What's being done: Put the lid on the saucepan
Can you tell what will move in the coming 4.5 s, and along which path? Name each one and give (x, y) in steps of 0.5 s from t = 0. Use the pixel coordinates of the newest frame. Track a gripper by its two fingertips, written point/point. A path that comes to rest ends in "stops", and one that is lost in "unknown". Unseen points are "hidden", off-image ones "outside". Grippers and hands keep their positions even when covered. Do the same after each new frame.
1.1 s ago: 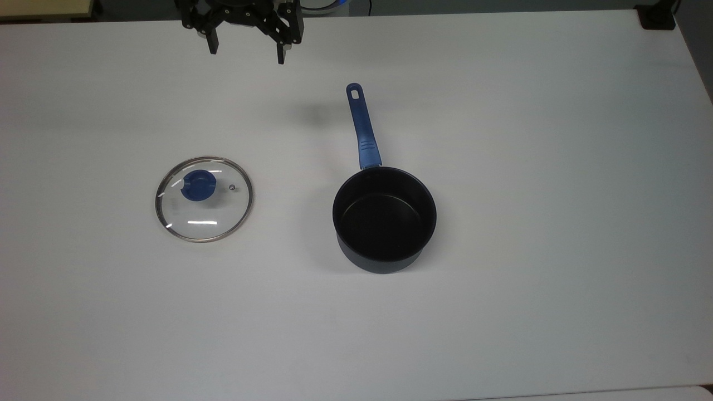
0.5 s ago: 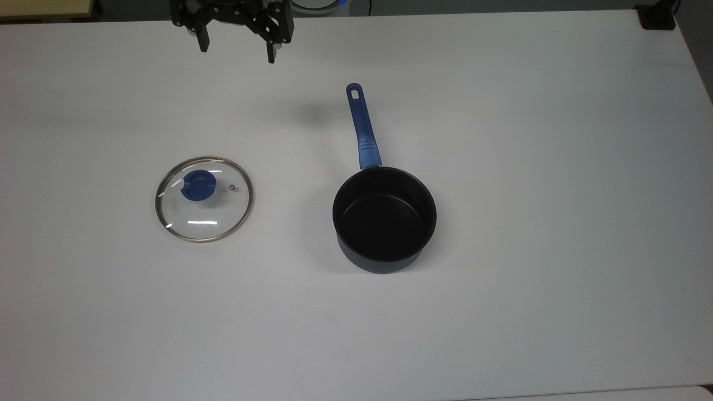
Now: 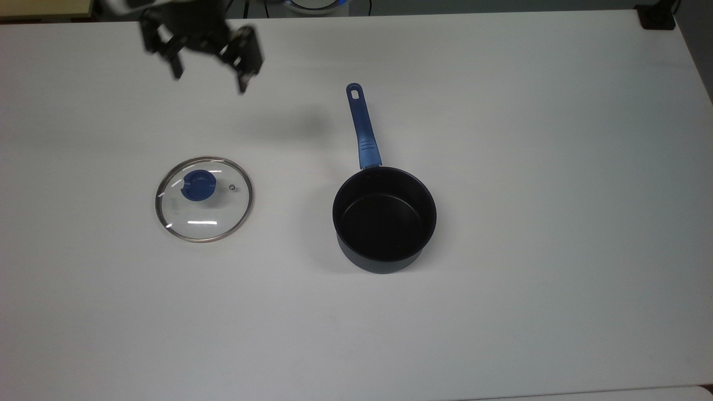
glass lid with blue knob: (204, 198) (204, 198) (204, 198) (201, 199) (202, 191) (284, 188) (369, 199) (388, 211) stops
black two-finger gripper: (178, 78)/(242, 91) (165, 145)/(220, 161) (174, 179)/(220, 192) (175, 187)/(214, 198) (176, 177)/(215, 188) (262, 172)/(303, 181) (350, 186)/(391, 191) (369, 198)/(410, 204) (359, 203)/(415, 211) (329, 158)/(393, 171)

